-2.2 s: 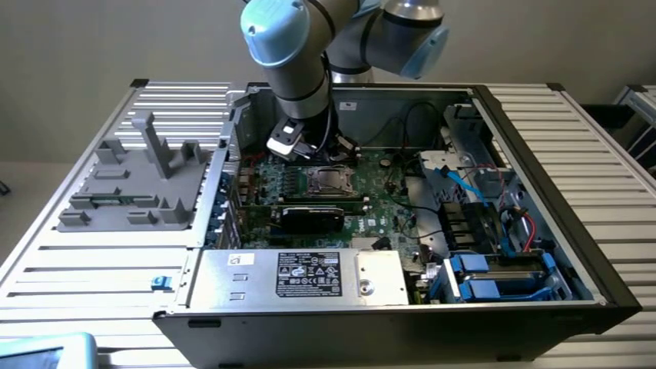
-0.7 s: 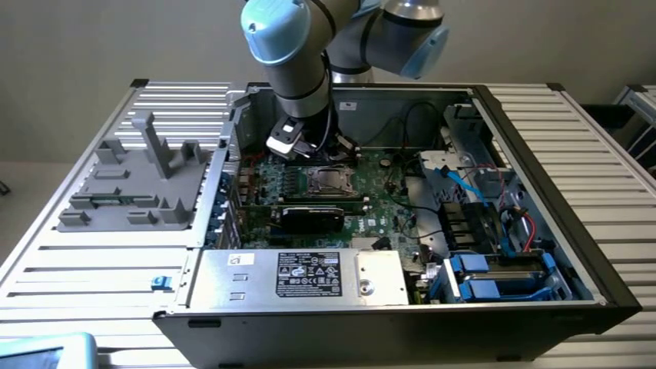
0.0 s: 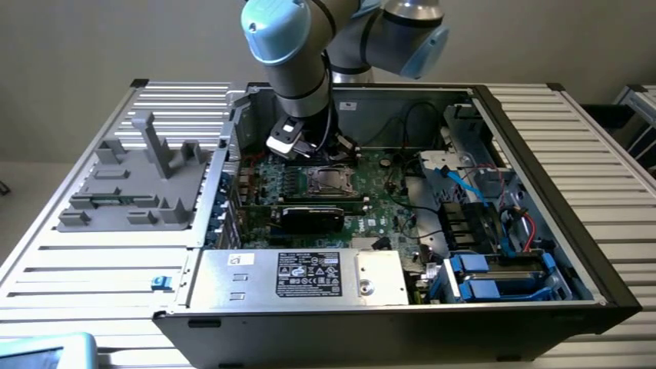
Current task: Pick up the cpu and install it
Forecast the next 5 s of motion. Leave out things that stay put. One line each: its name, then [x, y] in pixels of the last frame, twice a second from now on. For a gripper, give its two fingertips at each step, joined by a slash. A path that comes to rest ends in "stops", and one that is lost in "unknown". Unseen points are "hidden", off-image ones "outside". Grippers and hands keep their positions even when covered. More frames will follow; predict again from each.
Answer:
gripper: [331, 162]/[331, 162] [332, 162]/[332, 162] [332, 162]/[333, 163] [333, 162]/[333, 163] [327, 163]/[328, 163] [317, 162]/[318, 163] [314, 161]/[314, 161] [313, 161]/[314, 161] [315, 161]/[315, 161] stops

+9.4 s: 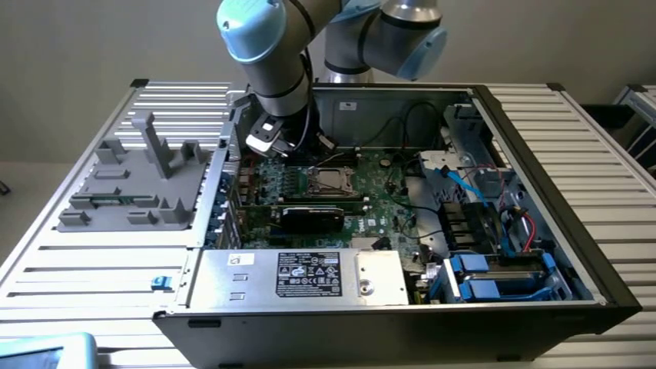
gripper: [315, 161]/[316, 162] [316, 162]/[316, 162] [320, 162]/[320, 162] [324, 162]/[324, 162] [325, 162]/[326, 162] [327, 162]/[328, 163] [328, 163]/[329, 163] stops

